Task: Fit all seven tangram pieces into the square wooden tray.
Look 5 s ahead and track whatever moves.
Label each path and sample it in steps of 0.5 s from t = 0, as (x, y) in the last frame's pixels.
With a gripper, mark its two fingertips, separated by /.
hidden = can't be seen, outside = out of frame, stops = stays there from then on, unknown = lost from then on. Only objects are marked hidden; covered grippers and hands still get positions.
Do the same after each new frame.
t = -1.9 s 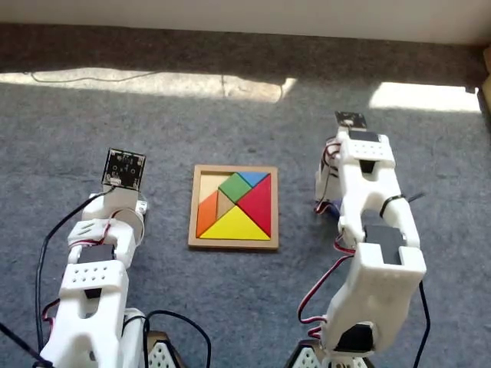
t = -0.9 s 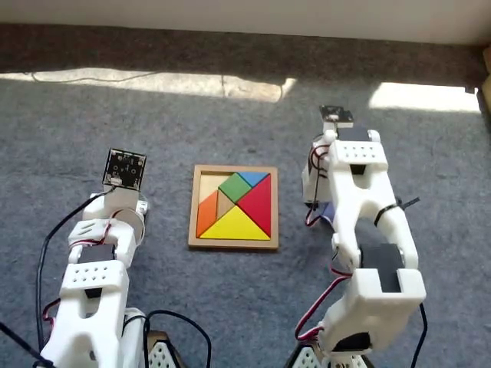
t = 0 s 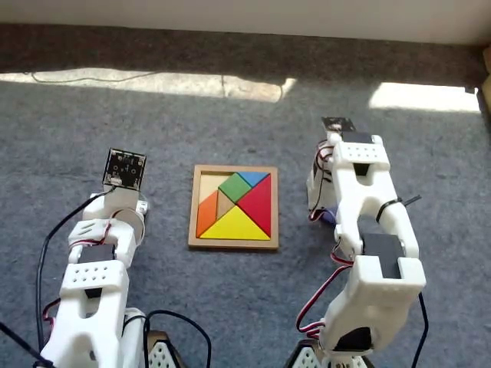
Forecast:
purple triangle tangram piece: (336, 212) (336, 212) (337, 213) (337, 213) (336, 214) (328, 215) (284, 214) (257, 205) hidden hidden hidden
right gripper: (325, 211)/(351, 204) (325, 212)/(351, 203) (326, 217)/(348, 204) (327, 216)/(344, 206) (326, 217)/(343, 207) (318, 217)/(336, 207) (274, 215)/(292, 206) (246, 204)/(265, 199) (236, 195)/(255, 193) (228, 193)/(248, 190) (224, 192)/(243, 189)

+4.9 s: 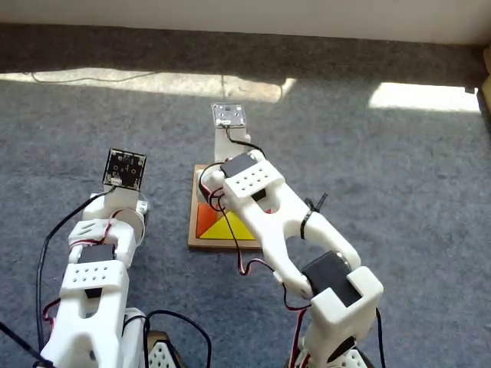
purple triangle tangram piece: hidden hidden (231, 193) (226, 190) (224, 187) hidden hidden hidden (213, 175) stops
right gripper: (222, 191)/(242, 189) (231, 196)/(249, 189) (237, 199)/(254, 190) (232, 198)/(248, 187) (229, 197)/(245, 185) (227, 194)/(243, 182) (219, 189)/(236, 177) (219, 186)/(236, 174) (226, 184)/(243, 173) (224, 179)/(241, 168) (217, 173)/(232, 162)

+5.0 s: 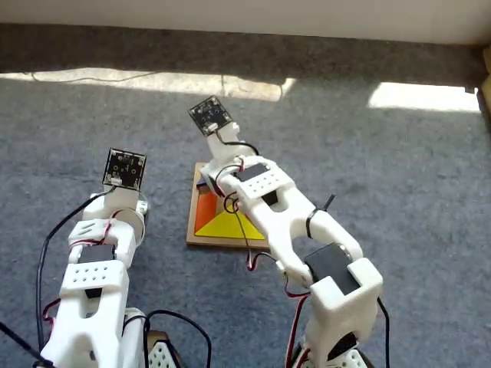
right gripper: (217, 173)/(232, 162) (214, 178)/(228, 167) (211, 184)/(223, 173) (210, 186)/(218, 176) (217, 180)/(224, 174) (226, 177)/(231, 172) (221, 178)/(225, 173) (216, 180)/(221, 176) (218, 186)/(222, 182) (229, 191)/(233, 188) (253, 192)/(257, 190)

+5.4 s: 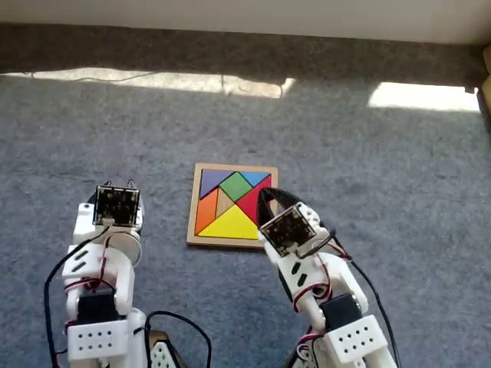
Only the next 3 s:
left gripper: (108, 182)/(130, 181) (125, 192)/(147, 192) (128, 194)/(149, 196) (141, 205)/(159, 210) (150, 226)/(165, 233) (140, 242)/(156, 247) (131, 257)/(146, 261)
right gripper: (262, 189)/(267, 188) (297, 181)/(302, 180) (315, 221)/(320, 219) (332, 244)/(337, 243) (338, 251)/(343, 251) (337, 257)/(341, 257) (335, 262)/(340, 262)

